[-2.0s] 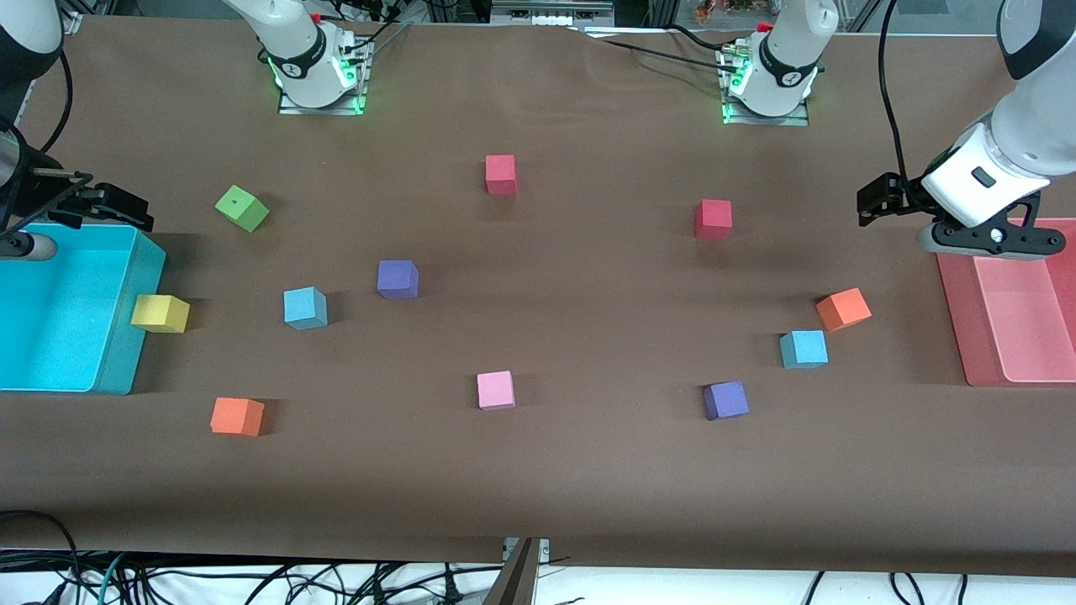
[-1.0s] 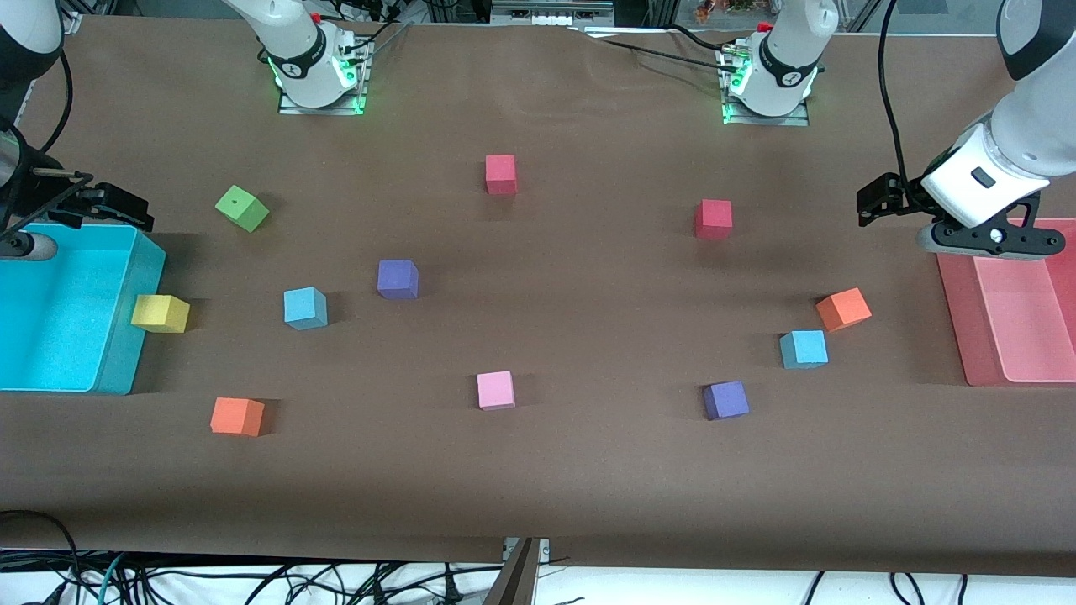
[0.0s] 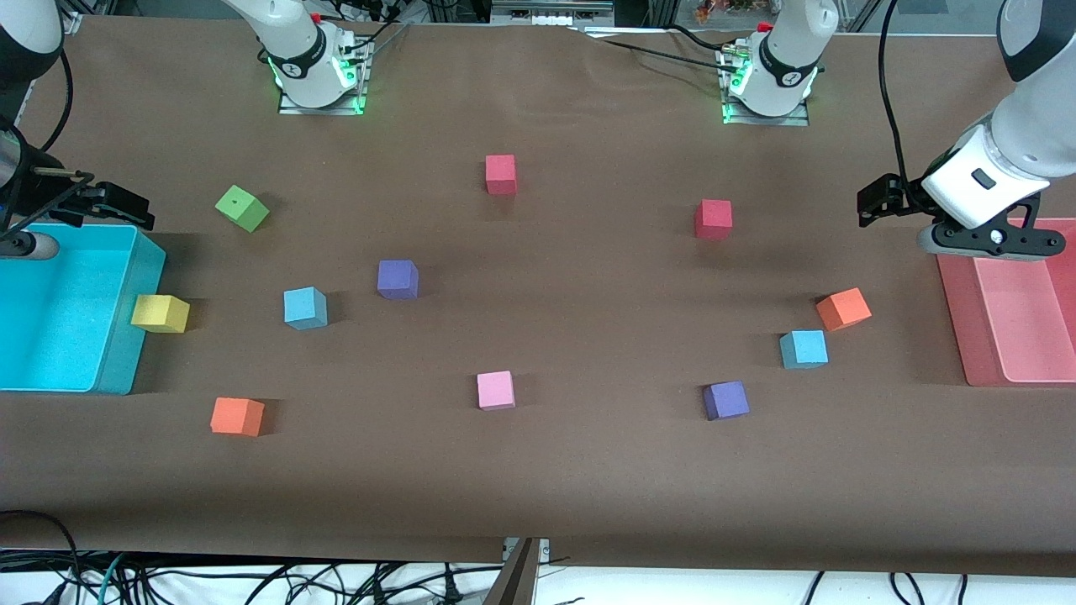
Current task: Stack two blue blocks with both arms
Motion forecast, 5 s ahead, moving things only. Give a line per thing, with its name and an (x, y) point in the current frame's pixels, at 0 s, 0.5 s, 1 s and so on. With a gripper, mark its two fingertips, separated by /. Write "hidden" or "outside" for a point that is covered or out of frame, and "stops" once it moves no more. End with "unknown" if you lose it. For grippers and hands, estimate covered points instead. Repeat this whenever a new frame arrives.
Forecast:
light blue block: (304, 308) (304, 308) (304, 308) (304, 308) (304, 308) (304, 308) (304, 308) (305, 309) (311, 313) (331, 322) (388, 321)
robot's right gripper: (85, 221)/(149, 224) (85, 221)/(149, 224) (85, 221)/(149, 224) (88, 220)/(152, 223) (132, 230)/(194, 229) (230, 294)/(281, 289) (265, 301)/(312, 296) (274, 304)/(319, 297) (286, 303)/(319, 298) (294, 311)/(319, 307) (369, 307)/(394, 305)

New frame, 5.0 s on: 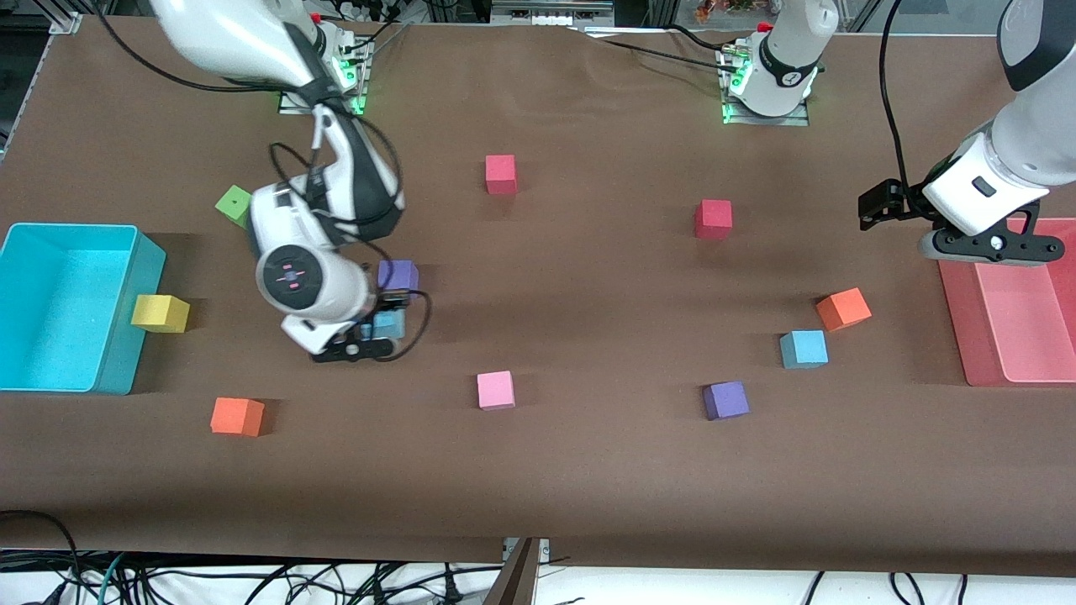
light blue block: (385, 321) (491, 303) (538, 295) (552, 288) (563, 281) stops
robot's left gripper: (864, 224)/(931, 229) (865, 224)/(932, 229) (866, 224)/(932, 229) (865, 225)/(932, 230) (865, 225)/(932, 230) (865, 225)/(932, 230) (862, 235)/(928, 240) (827, 294)/(885, 299) (796, 322)/(845, 326) (783, 333)/(829, 337) (782, 345)/(827, 347)
robot's right gripper: (366, 308)/(392, 306) (476, 286)/(501, 288) (524, 279)/(547, 281) (544, 272)/(566, 275) (548, 269)/(583, 273) (545, 273)/(588, 278) (523, 283)/(569, 282) (497, 305)/(538, 281) (511, 306)/(540, 273) (518, 301)/(537, 260) (529, 296)/(543, 254)

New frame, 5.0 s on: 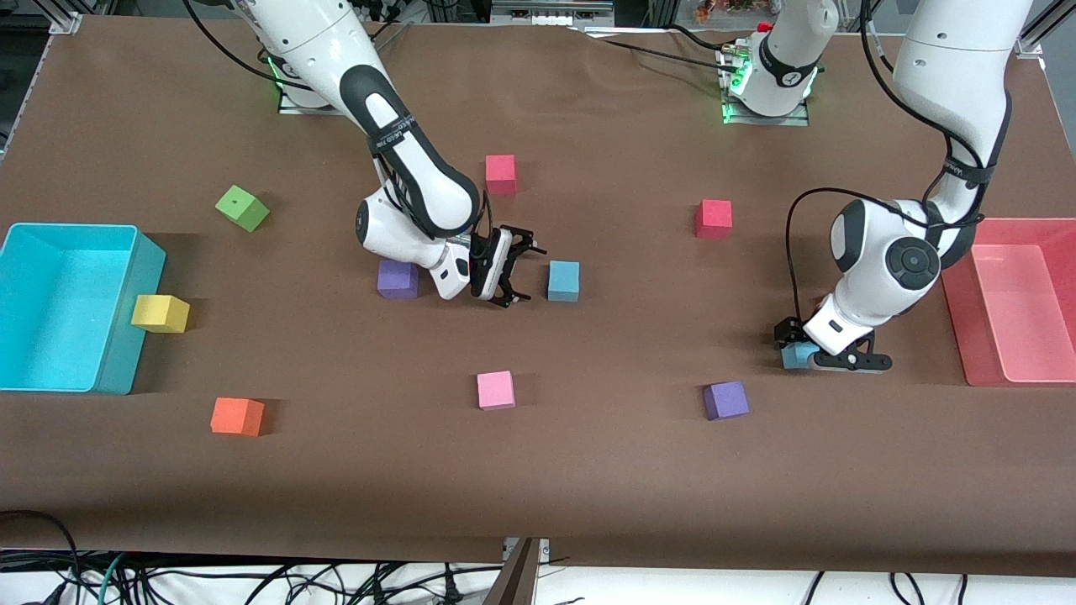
light blue block: (804, 350) (804, 350) (805, 357) (811, 338) (705, 297) (592, 265) (564, 266) stops
robot's left gripper: (782, 345)/(827, 347) (781, 349)/(820, 352) (789, 357)/(817, 359) (799, 336)/(829, 338) (691, 293)/(721, 293) (578, 255)/(607, 252) (551, 263)/(578, 259) stops

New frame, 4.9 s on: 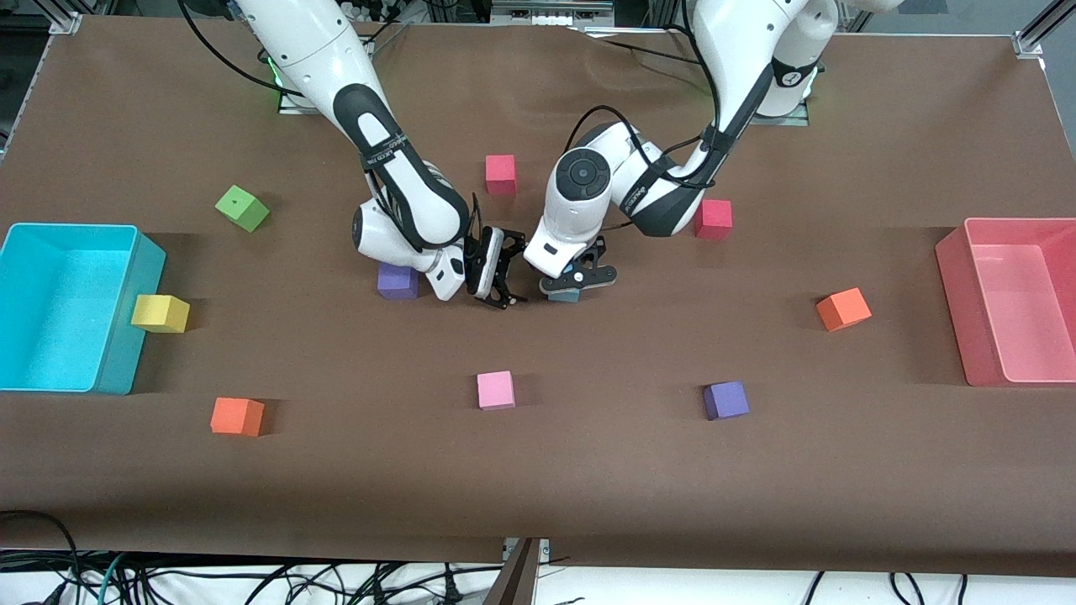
robot's left gripper: (546, 268)/(572, 264) (546, 271)/(572, 267) (549, 275)/(576, 272) (547, 275)/(578, 271) (535, 277)/(580, 273) (542, 286)/(588, 281) (577, 281)/(627, 271) (694, 252)/(753, 244) (830, 212)/(897, 216) (883, 216)/(950, 222) (884, 214)/(951, 220)
robot's right gripper: (526, 297)/(537, 256) (526, 297)/(537, 256) (526, 297)/(537, 256) (526, 297)/(537, 256) (526, 297)/(537, 256) (521, 295)/(532, 253) (490, 284)/(503, 240) (429, 289)/(445, 242) (287, 276)/(307, 234) (182, 255)/(236, 238) (156, 248)/(215, 247)

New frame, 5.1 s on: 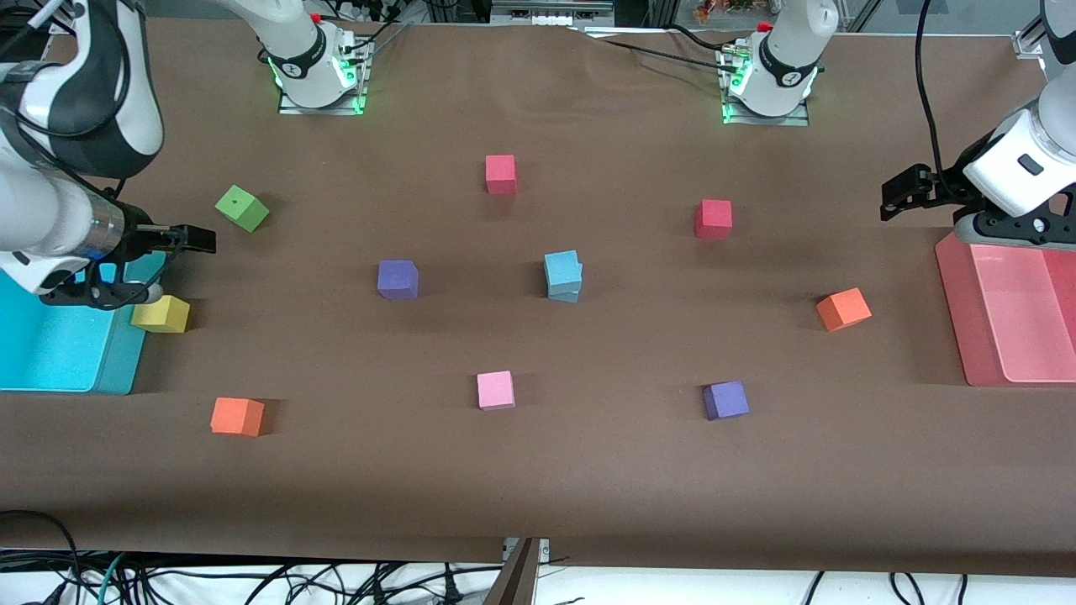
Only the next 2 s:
robot's right gripper: (153, 247)/(212, 247) (85, 220)/(148, 221) (72, 205)/(136, 207) (77, 207)/(140, 209) (84, 208)/(148, 209)

